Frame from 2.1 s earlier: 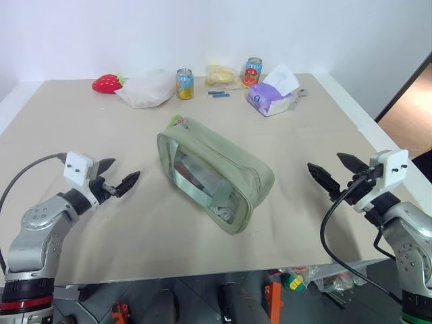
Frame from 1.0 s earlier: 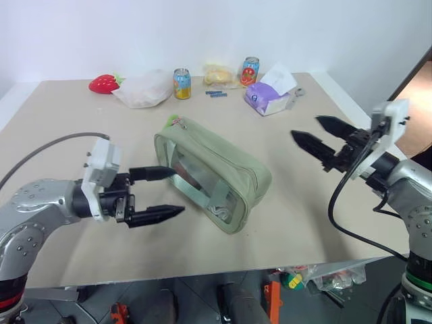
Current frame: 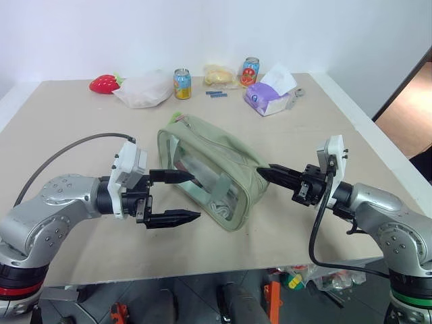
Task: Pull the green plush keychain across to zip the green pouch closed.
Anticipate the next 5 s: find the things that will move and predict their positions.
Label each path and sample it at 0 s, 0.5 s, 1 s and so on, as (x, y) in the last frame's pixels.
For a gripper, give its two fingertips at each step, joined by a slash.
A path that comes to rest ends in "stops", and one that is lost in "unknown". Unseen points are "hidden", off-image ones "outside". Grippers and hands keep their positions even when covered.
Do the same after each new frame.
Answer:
green pouch with clear window: (213, 171) (222, 158) (229, 156) (227, 158) (227, 158) (229, 158) (227, 158) stops
green plush keychain: (176, 123) (171, 126) (175, 127) (173, 130) (173, 130) (178, 126) (173, 131) (169, 139) (167, 138) (167, 133) (166, 130)
left gripper: (195, 177)/(201, 214) (196, 176)/(203, 212) (196, 178)/(204, 213) (196, 170)/(205, 204) (196, 169)/(205, 202) (194, 169)/(204, 202) (193, 170)/(202, 203) (180, 165)/(192, 194) (142, 136)/(161, 147) (155, 136)/(172, 140) (159, 133)/(172, 136)
right gripper: (257, 169)/(267, 165) (271, 141)/(275, 135) (275, 132)/(284, 115) (267, 150)/(283, 128) (261, 161)/(281, 141) (266, 158)/(275, 153) (264, 158)/(272, 151) (268, 156)/(275, 148) (264, 157)/(271, 149) stops

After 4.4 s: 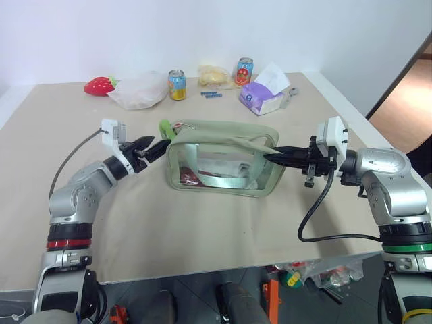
green plush keychain: (167, 133) (167, 131) (166, 128) (169, 125) (189, 122) (209, 120) (208, 122) (200, 130) stops
left gripper: (155, 137)/(171, 140) (158, 134)/(172, 137) (161, 130)/(172, 133) (168, 126)/(176, 129) (190, 124)/(197, 129) (211, 122)/(218, 128) (201, 126)/(211, 143) (179, 137)/(189, 156) (179, 143)/(186, 150) (178, 143)/(184, 148) (181, 143)/(187, 146)
right gripper: (263, 156)/(271, 148) (264, 158)/(271, 150) (265, 160)/(272, 152) (265, 160)/(272, 152) (265, 159)/(272, 152) (265, 159)/(272, 151) (264, 158)/(271, 151) (263, 158)/(271, 150) (263, 158)/(271, 150) (250, 159)/(258, 124) (204, 152)/(212, 109)

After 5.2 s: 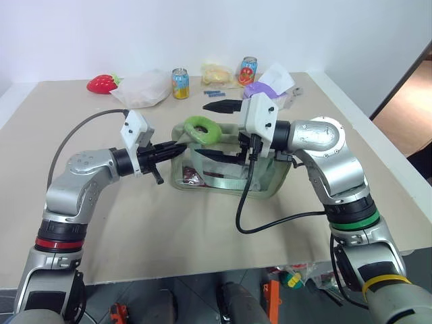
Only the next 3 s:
green pouch with clear window: (229, 160) (231, 160) (232, 159) (233, 154) (234, 151) (232, 149) (230, 146)
green plush keychain: (203, 130) (205, 128) (215, 121) (236, 109) (262, 97) hidden hidden
left gripper: (182, 142)/(188, 146) (183, 142)/(189, 146) (185, 140)/(191, 143) (186, 133)/(192, 136) (187, 128)/(193, 131) (185, 130)/(191, 133) (184, 132)/(190, 134)
right gripper: (194, 150)/(203, 107) (200, 141)/(206, 120) (212, 129)/(217, 121) (233, 115)/(239, 107) (260, 101)/(267, 93) (268, 134)/(274, 128) (275, 167)/(280, 163)

